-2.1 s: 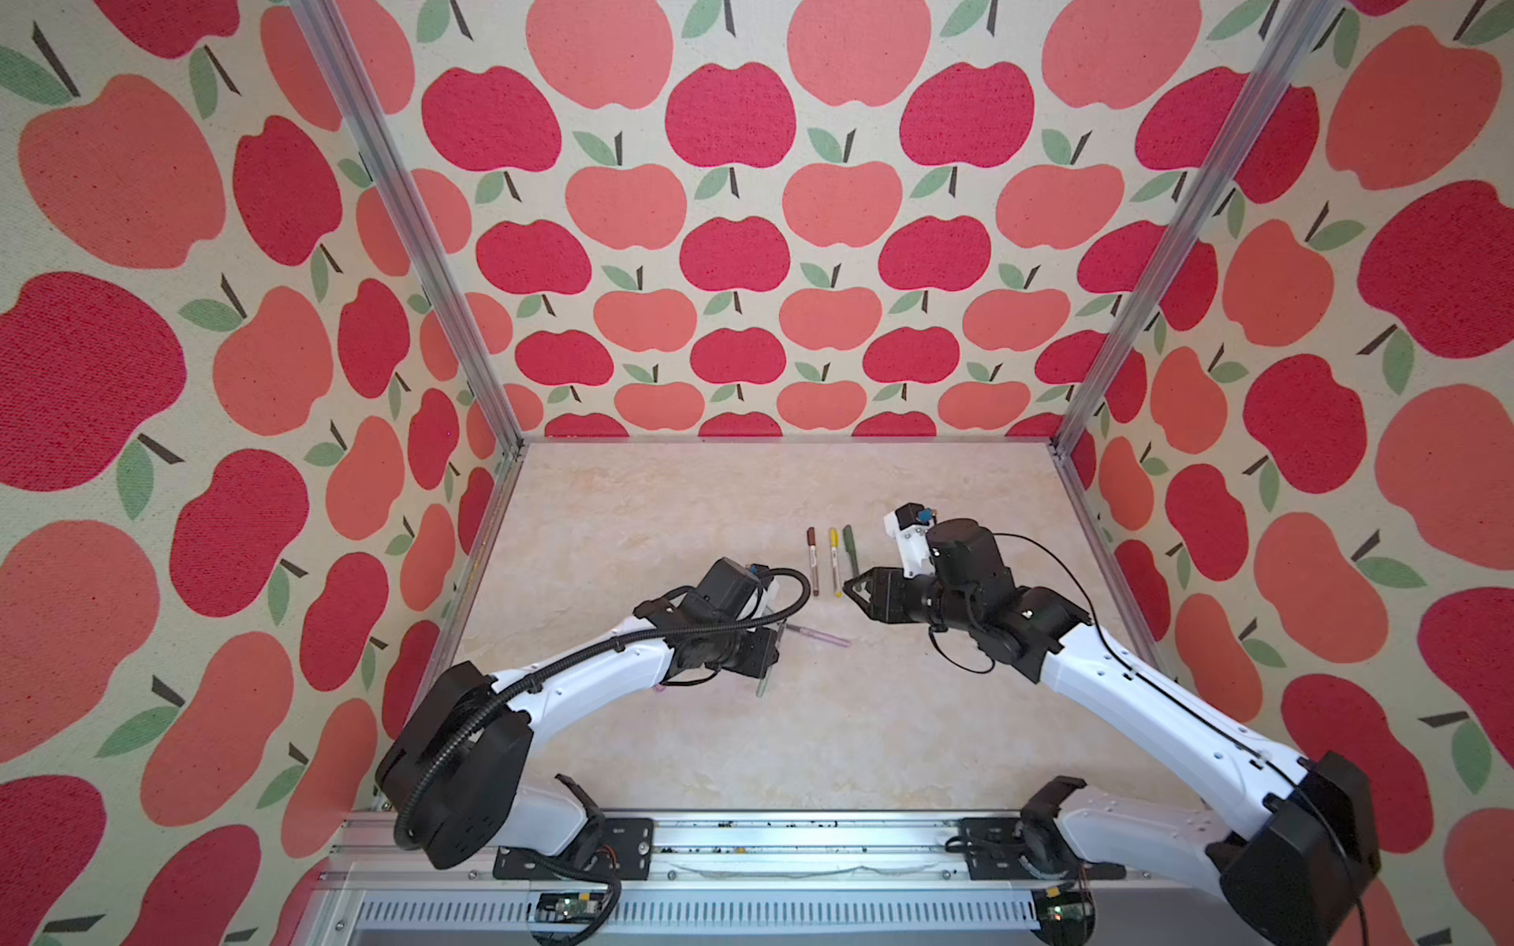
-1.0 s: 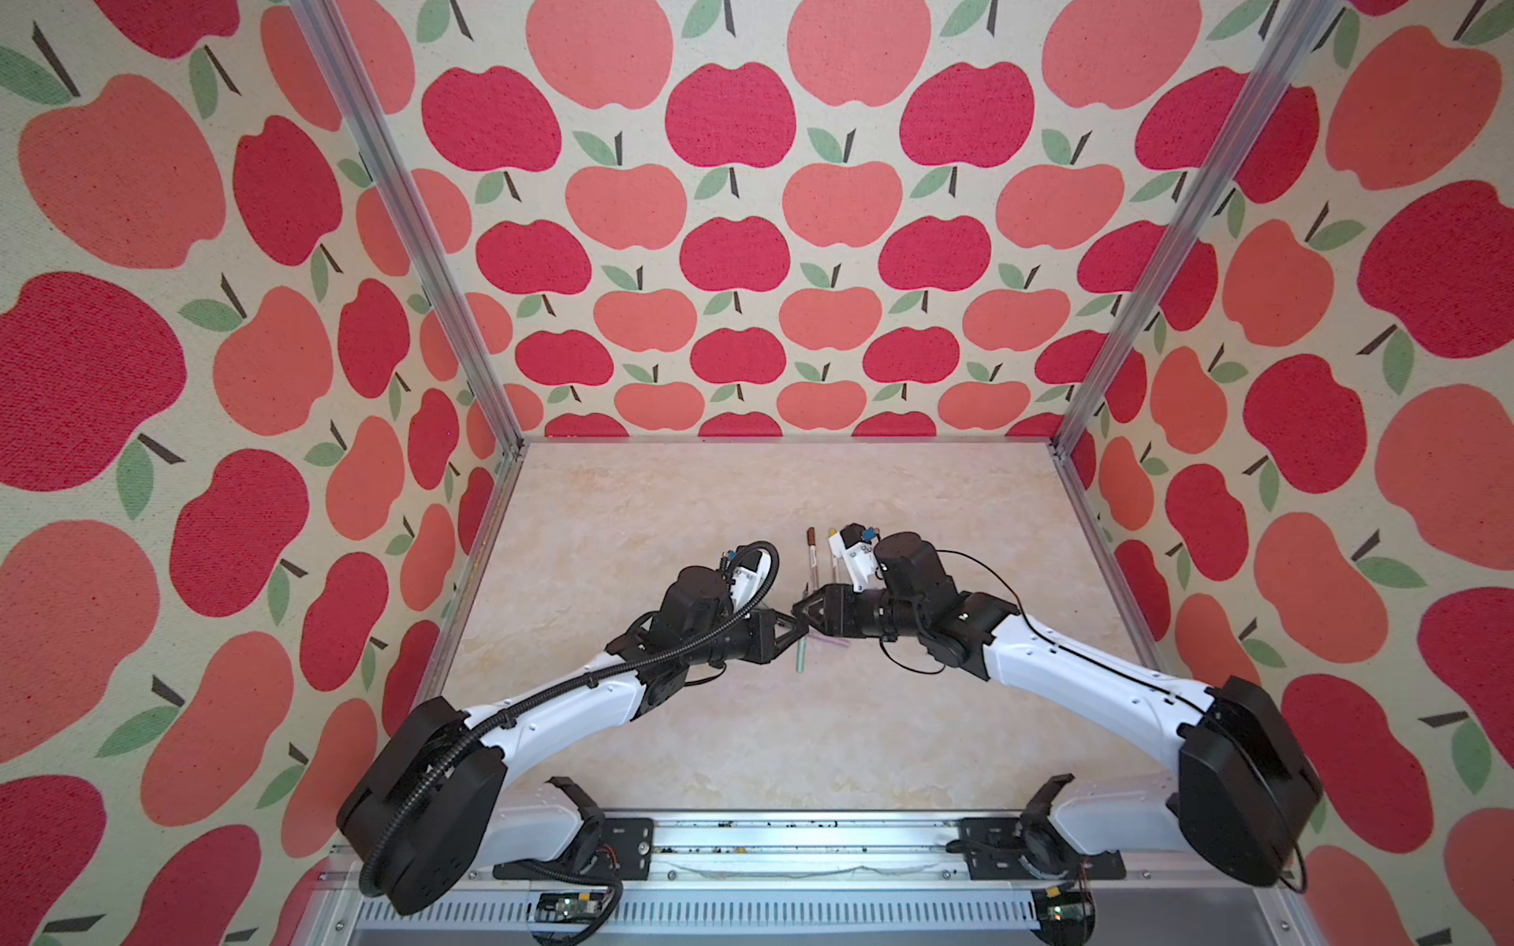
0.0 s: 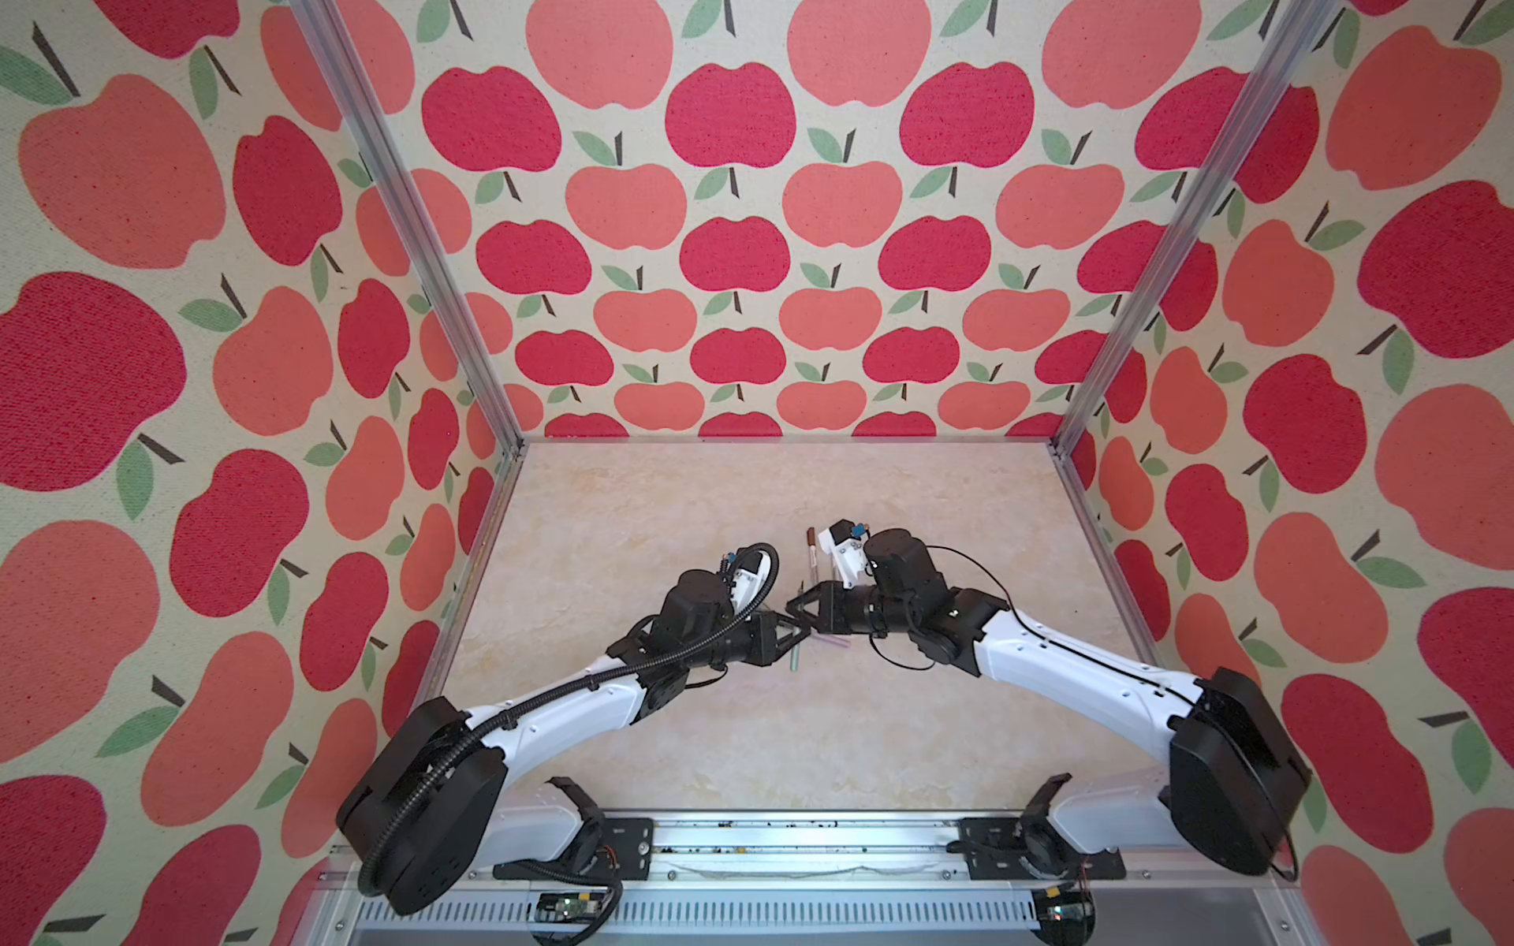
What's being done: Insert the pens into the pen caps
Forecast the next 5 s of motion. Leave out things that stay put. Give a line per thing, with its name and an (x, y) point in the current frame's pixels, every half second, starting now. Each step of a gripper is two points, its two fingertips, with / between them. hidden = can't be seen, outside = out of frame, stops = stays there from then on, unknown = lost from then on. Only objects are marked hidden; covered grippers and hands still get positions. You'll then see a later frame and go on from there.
light green pen: (795, 629) (777, 630) (711, 636) (687, 655) (681, 653) (679, 655) (681, 655) (683, 654) (696, 656) (726, 657) (750, 649)
light green pen cap: hidden hidden (762, 608) hidden hidden hidden (766, 605) (766, 603) (768, 604) (769, 588) (765, 566)
left gripper: (809, 629)/(807, 636) (791, 630)/(789, 637) (723, 636)/(721, 643) (701, 652)/(699, 659) (695, 651)/(693, 658) (693, 653)/(691, 660) (695, 653)/(693, 660) (697, 652)/(695, 659) (709, 654)/(706, 661) (738, 656)/(735, 663) (762, 648)/(760, 655)
right gripper: (785, 605)/(788, 613) (783, 601)/(789, 611) (775, 586)/(794, 607) (739, 606)/(761, 617) (728, 619)/(758, 624) (738, 615)/(762, 619) (750, 601)/(766, 604) (757, 599)/(766, 602) (760, 602)/(768, 604) (762, 582)/(768, 587) (757, 555)/(761, 564)

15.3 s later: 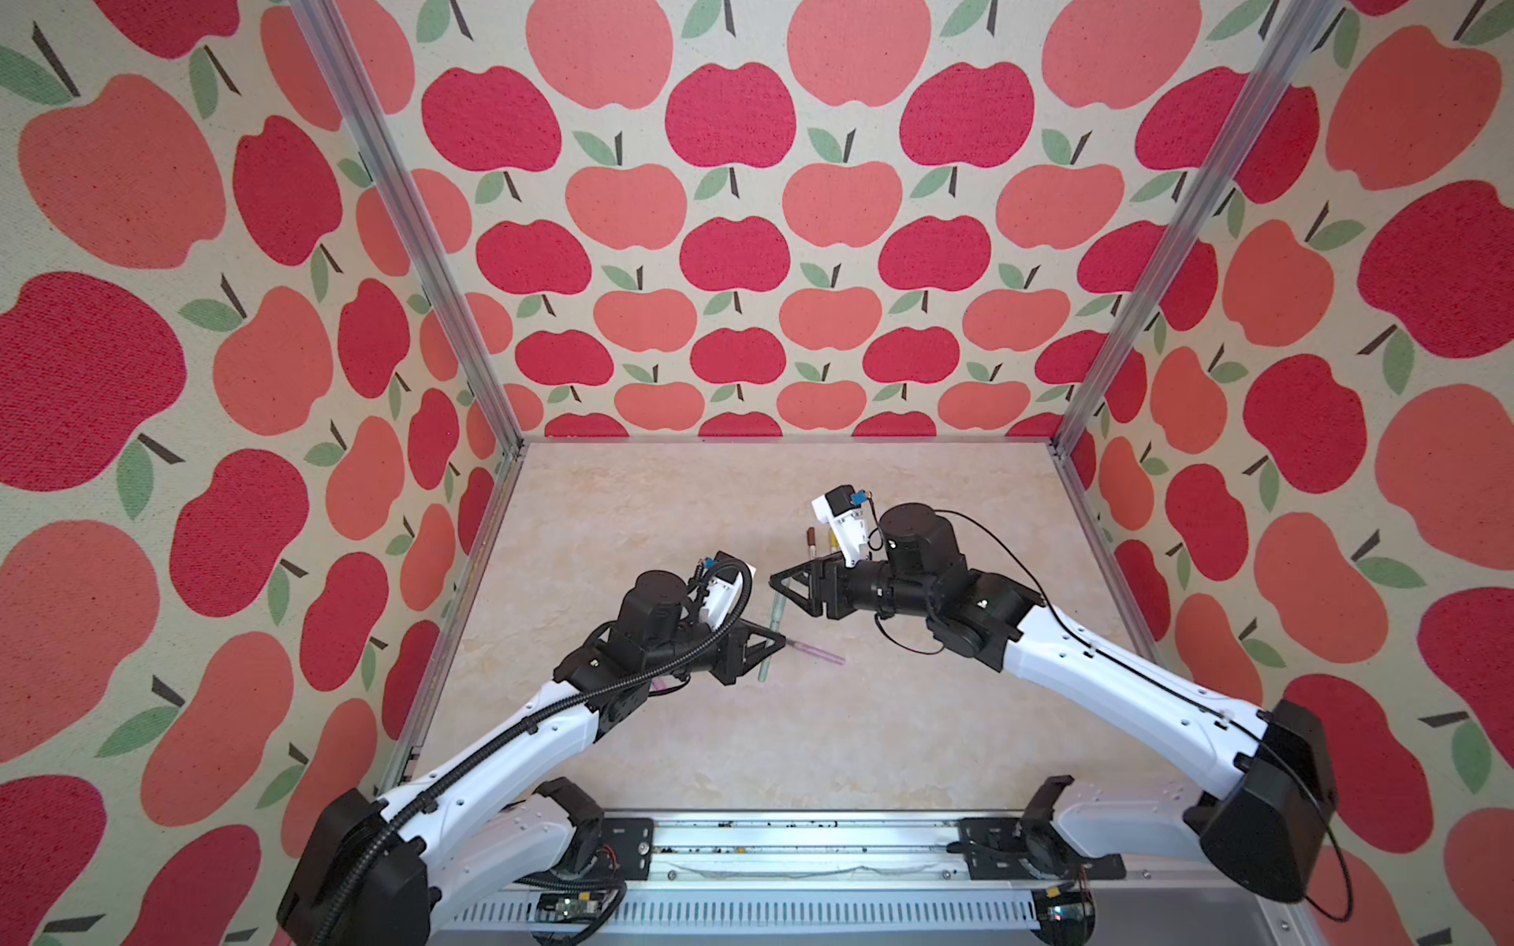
light green pen: (771, 639) (776, 645) (775, 640) (771, 629) (766, 611) (763, 598) (765, 582) (777, 568) (786, 566) stops
light green pen cap: (778, 601) (785, 605) (784, 603) (778, 590) (774, 572) (769, 559) (764, 551) hidden hidden hidden hidden
left gripper: (785, 639)/(783, 646) (790, 643)/(788, 650) (790, 640)/(788, 648) (787, 628)/(785, 635) (783, 608)/(781, 616) (778, 596)/(776, 603) (776, 580)/(773, 588) (786, 569)/(781, 578) (797, 569)/(790, 578) stops
right gripper: (769, 577)/(771, 587) (773, 580)/(776, 590) (774, 581)/(776, 589) (769, 571)/(772, 578) (765, 552)/(767, 559) (783, 540)/(784, 550) (822, 542)/(833, 565) (868, 557)/(894, 598) (888, 563)/(914, 607) stops

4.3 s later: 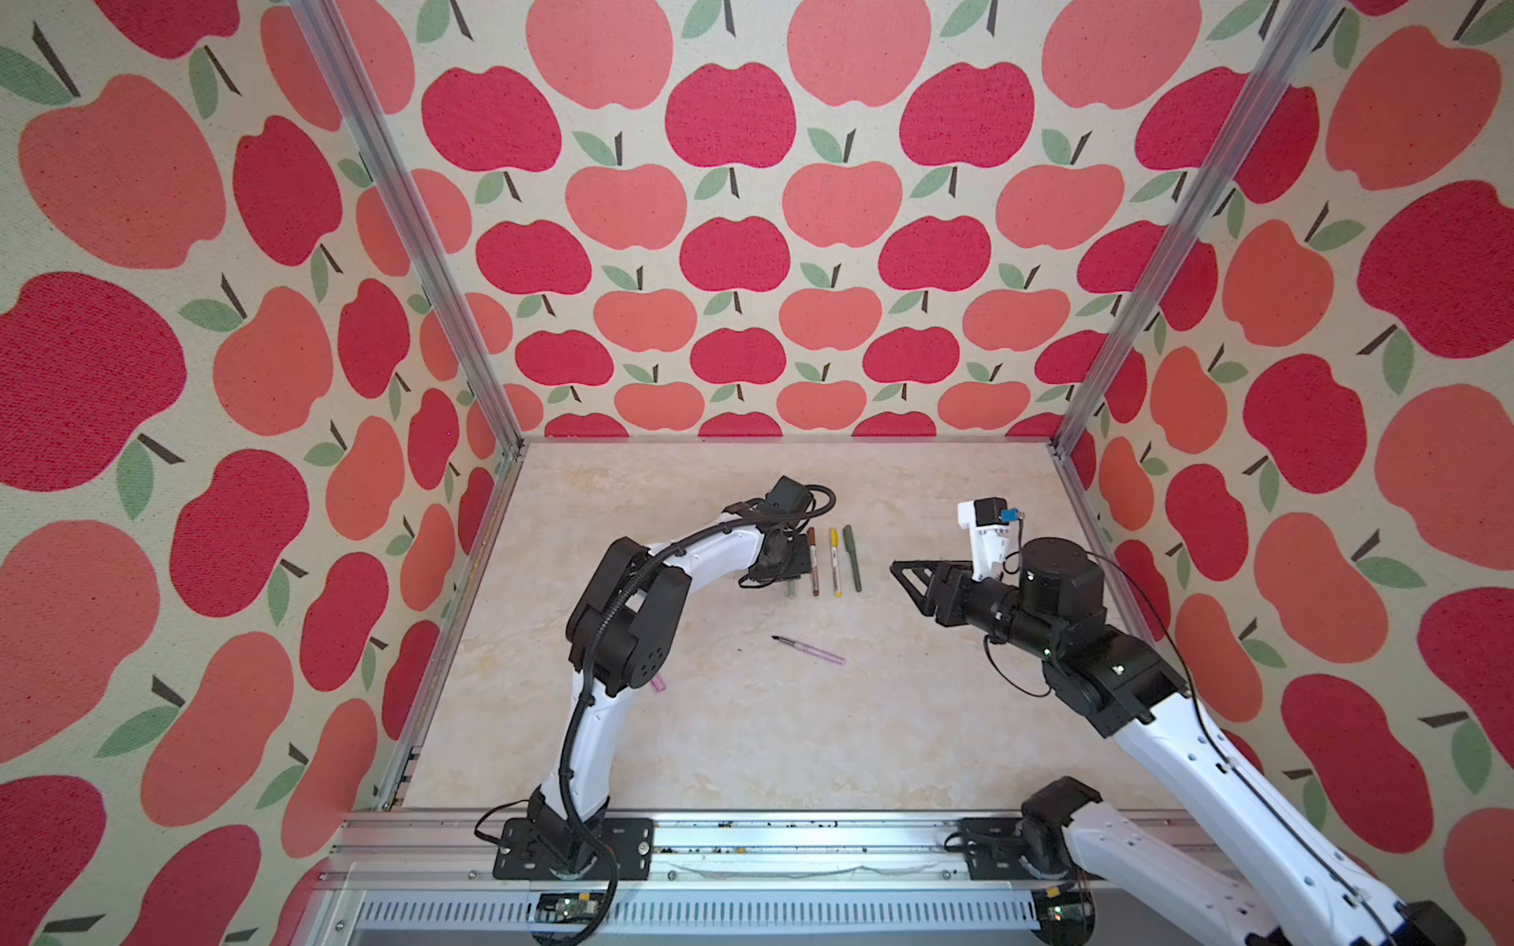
left gripper: (800, 568)/(792, 577) (800, 566)/(792, 575) (800, 563)/(792, 573) (800, 561)/(792, 570) (800, 561)/(792, 570) (802, 563)/(795, 572) (802, 563)/(795, 572) (807, 563)/(790, 575) (793, 532)/(779, 551) (738, 526)/(731, 562) (695, 559)/(685, 603)
right gripper: (892, 563)/(918, 610) (892, 569)/(920, 614) (893, 571)/(921, 617) (894, 572)/(923, 620) (897, 572)/(925, 620) (897, 575)/(925, 622) (897, 575)/(925, 622) (892, 577)/(920, 620) (888, 586)/(916, 627) (848, 614)/(876, 645) (802, 634)/(828, 658)

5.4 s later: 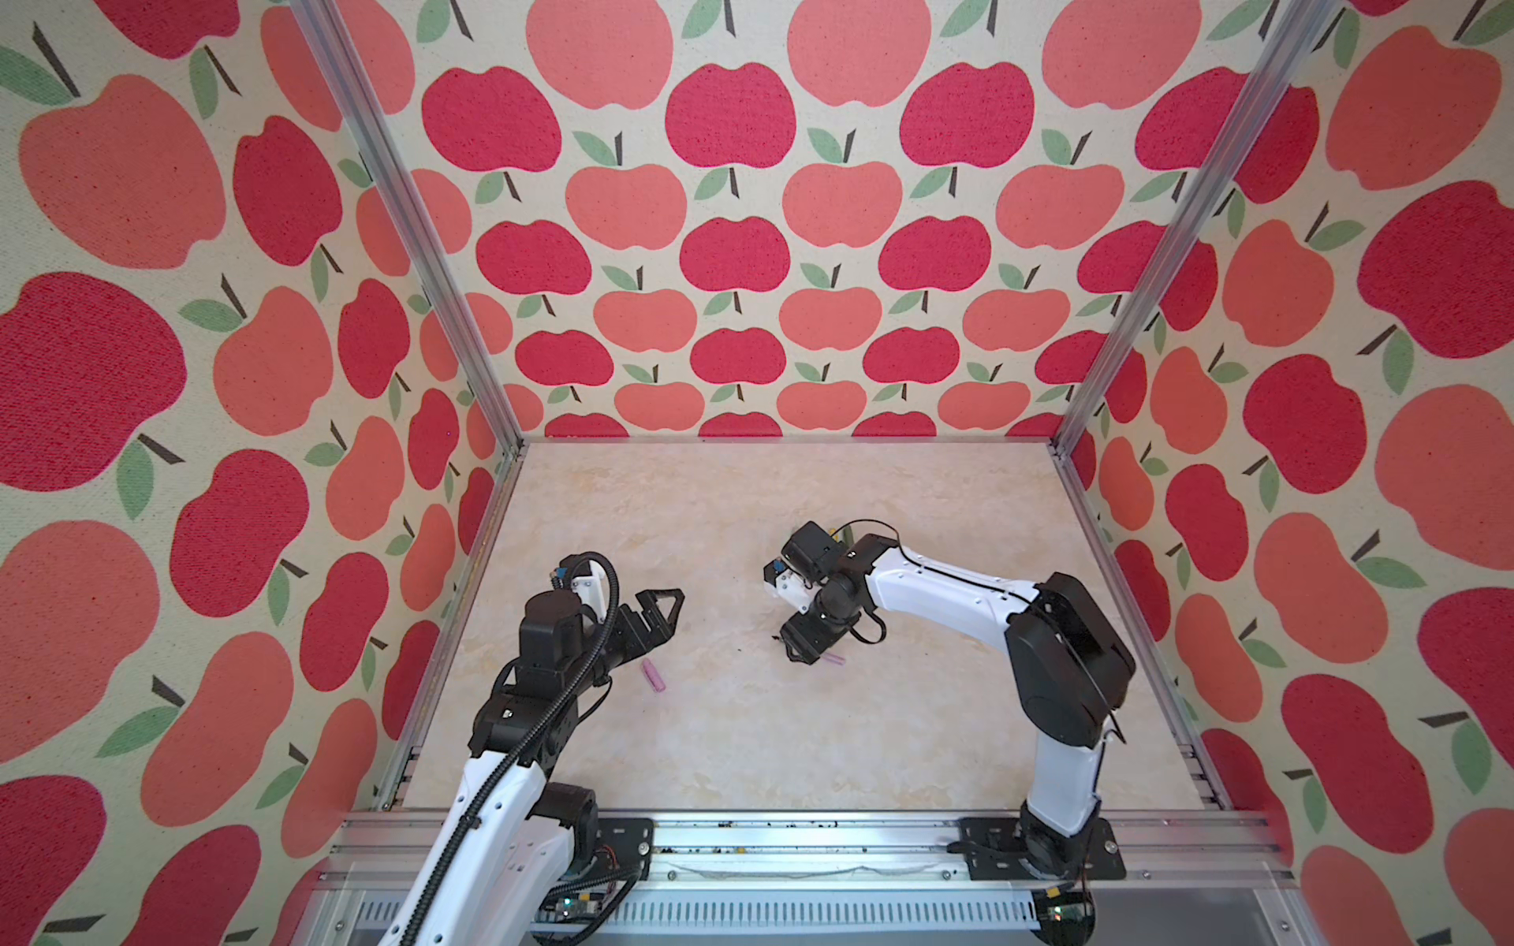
pink pen: (809, 648) (809, 648) (809, 648) (802, 648) (763, 608) (724, 582) (709, 582) (704, 583) (687, 588) (629, 601) (601, 622)
left gripper: (684, 591)/(669, 634) (679, 605)/(667, 648) (679, 603)/(667, 646) (681, 605)/(669, 646) (697, 612)/(692, 635) (721, 613)/(719, 626) (728, 605)/(728, 614) (724, 604)/(722, 613) (705, 610)/(703, 617) (652, 619)/(649, 629) (625, 636)/(622, 646)
right gripper: (781, 639)/(804, 662) (776, 636)/(804, 660) (778, 629)/(807, 653) (784, 638)/(801, 653) (752, 600)/(760, 610) (716, 576)/(720, 584) (702, 575)/(704, 582) (700, 578)/(704, 586) (704, 581)/(714, 594) (715, 587)/(739, 603) (717, 587)/(748, 605)

